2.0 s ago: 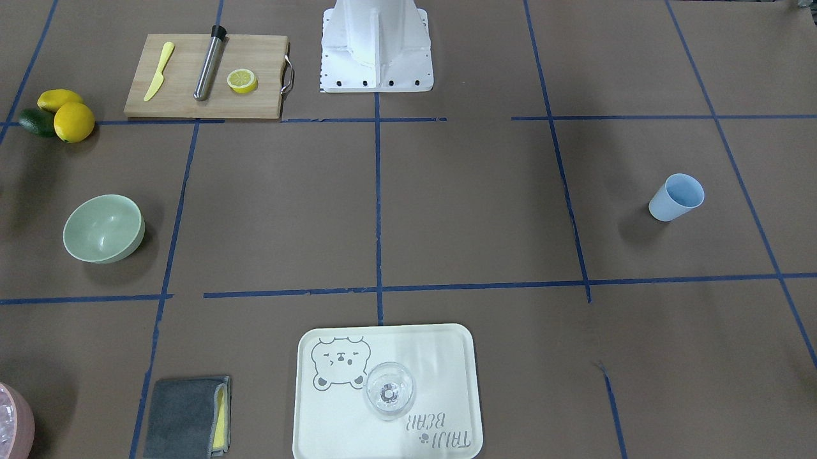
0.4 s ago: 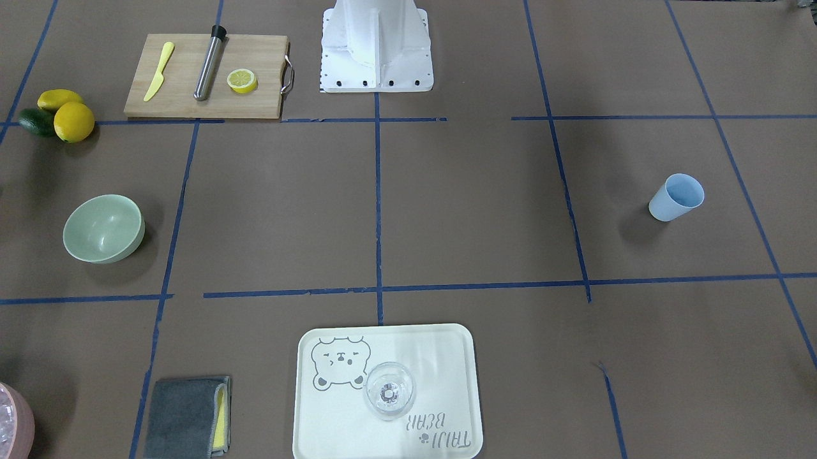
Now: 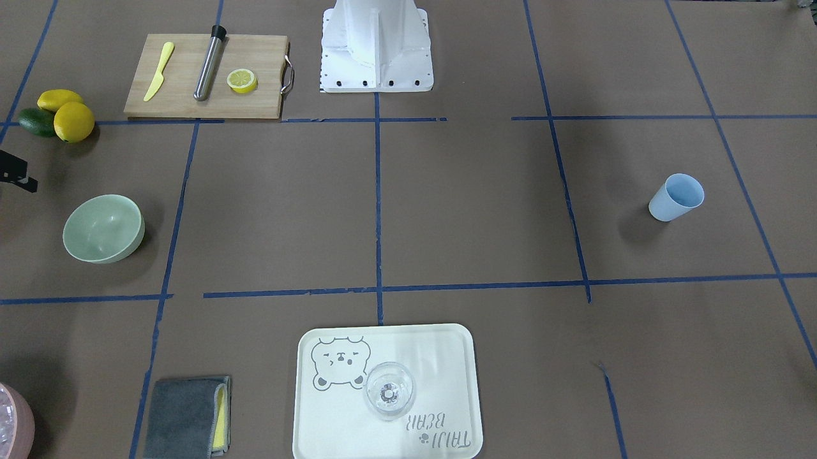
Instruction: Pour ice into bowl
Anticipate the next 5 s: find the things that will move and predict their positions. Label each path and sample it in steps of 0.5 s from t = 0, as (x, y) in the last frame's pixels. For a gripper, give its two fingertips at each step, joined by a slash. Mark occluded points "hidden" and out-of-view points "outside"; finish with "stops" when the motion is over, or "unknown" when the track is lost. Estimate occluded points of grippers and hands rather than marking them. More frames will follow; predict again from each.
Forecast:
green bowl: (103, 229) (103, 229) (103, 229) (105, 228) (110, 226) (133, 222) (235, 209) (336, 196) (429, 184) stops
robot's right gripper: (35, 188)/outside (80, 205)/(35, 210) (86, 218)/(43, 222) (93, 230)/(53, 234) (92, 234)/(73, 236) (93, 232)/(90, 232) (173, 222)/(171, 223) (325, 197)/(323, 197) (401, 184)/(399, 184) stops

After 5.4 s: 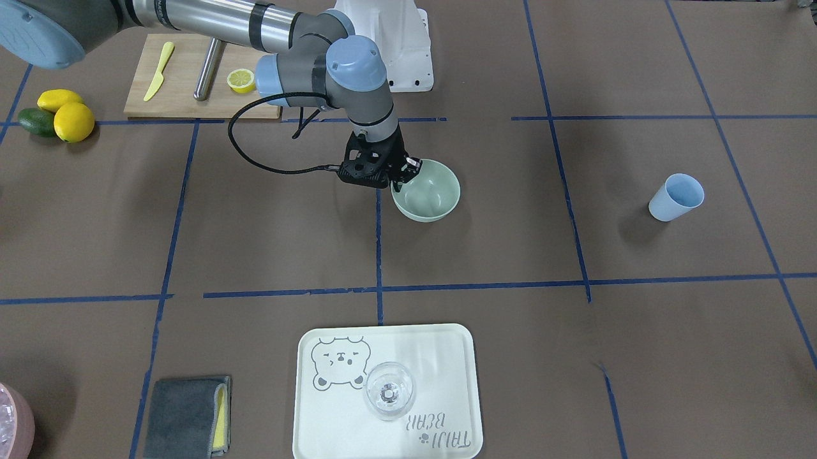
robot's left gripper: outside outside outside/(797, 162) (742, 195)/(694, 182) (737, 174)/(691, 161) (724, 166)/(679, 159) (706, 161)/(662, 160) (704, 160)/(663, 161) (691, 172)/(651, 174) (675, 182)/(635, 183) (687, 186)/(646, 189)
robot's right gripper: (397, 190)/(395, 190) (400, 191)/(387, 189) (373, 179)/(331, 174) (253, 190)/(210, 186) (202, 198)/(158, 195) (191, 197)/(147, 194) (186, 190)/(142, 188) (181, 186)/(137, 184) stops

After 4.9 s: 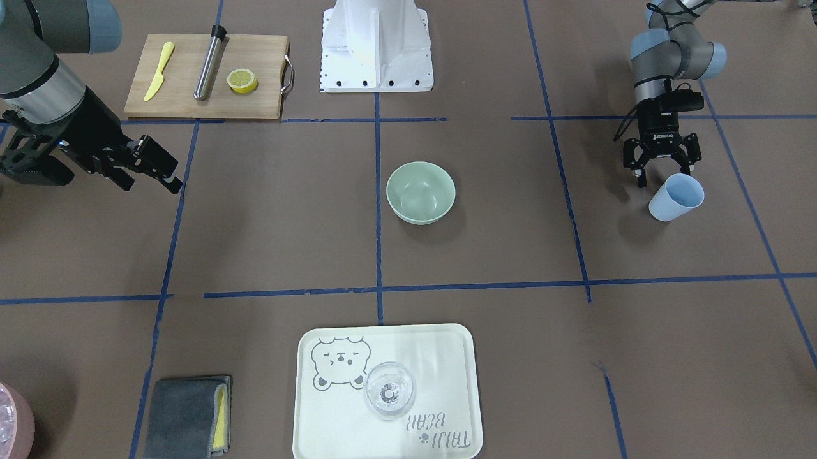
light blue cup: (677, 198) (677, 198) (677, 198) (678, 199) (680, 200) (680, 201) (679, 200) (673, 195) (629, 187) (581, 179) (533, 175)
ice cubes: hidden hidden hidden hidden hidden hidden hidden (675, 195) (630, 187) (581, 180) hidden
robot's left gripper: (685, 185)/(644, 188) (690, 191)/(649, 195) (692, 197)/(652, 201) (689, 203)/(648, 208) (688, 212)/(648, 217) (693, 216)/(654, 221) (691, 218)/(659, 222) (685, 216)/(652, 215) (641, 209)/(603, 205) (598, 202)/(559, 201) (534, 191)/(499, 190)

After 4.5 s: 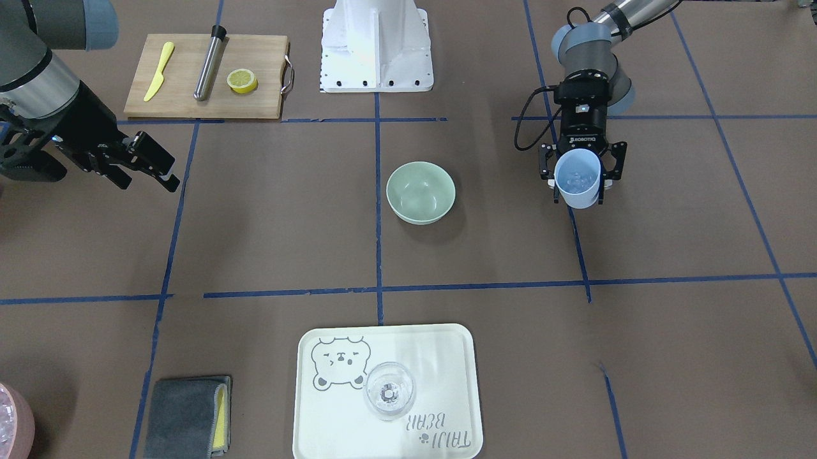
light blue cup: (578, 179) (531, 175) (483, 171) (456, 169) (454, 168) (452, 168) (456, 166) (473, 162) (488, 159) (497, 156) (506, 153)
ice cubes: (578, 180) hidden hidden hidden hidden hidden (419, 199) stops
robot's left gripper: (596, 202)/(557, 201) (531, 191)/(496, 189) (491, 191)/(463, 192) (466, 188)/(449, 190) (452, 181)/(447, 186) (448, 180)/(455, 186) (452, 177)/(464, 186) (462, 171)/(470, 182) (500, 169)/(496, 182) (530, 163)/(520, 178) (535, 163)/(513, 175)
robot's right gripper: (175, 188)/(131, 186) (174, 187)/(130, 185) (174, 188)/(130, 186) (175, 186)/(131, 184) (170, 185)/(126, 182) (166, 186)/(122, 182) (160, 191)/(117, 185) stops

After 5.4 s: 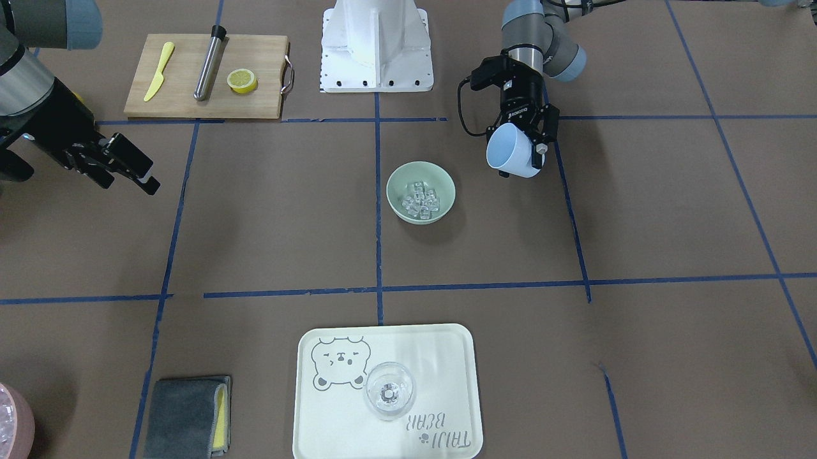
light blue cup: (513, 150) (510, 153) (553, 154) (603, 155) (639, 158) (664, 163) (673, 171) (676, 180) (679, 189) (675, 193) (672, 197)
robot's left gripper: (533, 167)/(505, 175) (531, 173)/(497, 175) (552, 181)/(519, 180) (621, 178)/(587, 179) (659, 177)/(627, 179) (676, 182)/(646, 184) (683, 189)/(655, 191) (690, 197)/(661, 199) (689, 207)/(660, 211) (687, 211)/(658, 215) (681, 215)/(653, 219)

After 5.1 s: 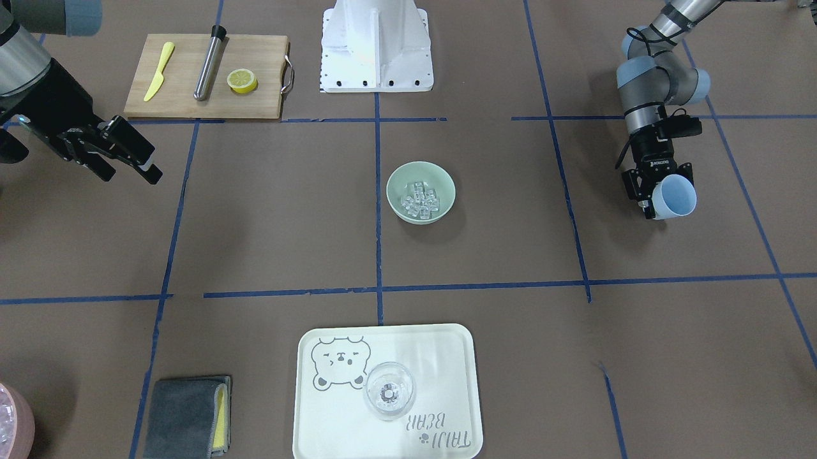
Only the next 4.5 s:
robot's left gripper: (680, 215)/(652, 219) (682, 216)/(651, 219) (691, 205)/(649, 207) (697, 198)/(654, 197) (675, 186)/(634, 180) (680, 161)/(639, 150) (714, 149)/(675, 131) (802, 175)/(751, 161) outside/(794, 188) outside/(804, 188)
robot's right gripper: (158, 180)/(114, 178) (158, 179)/(115, 177) (159, 179)/(115, 177) (159, 179)/(115, 177) (159, 178)/(116, 175) (159, 178)/(116, 175) (186, 173)/(144, 170) (306, 158)/(263, 155) (380, 172)/(337, 165) (405, 192)/(364, 184)

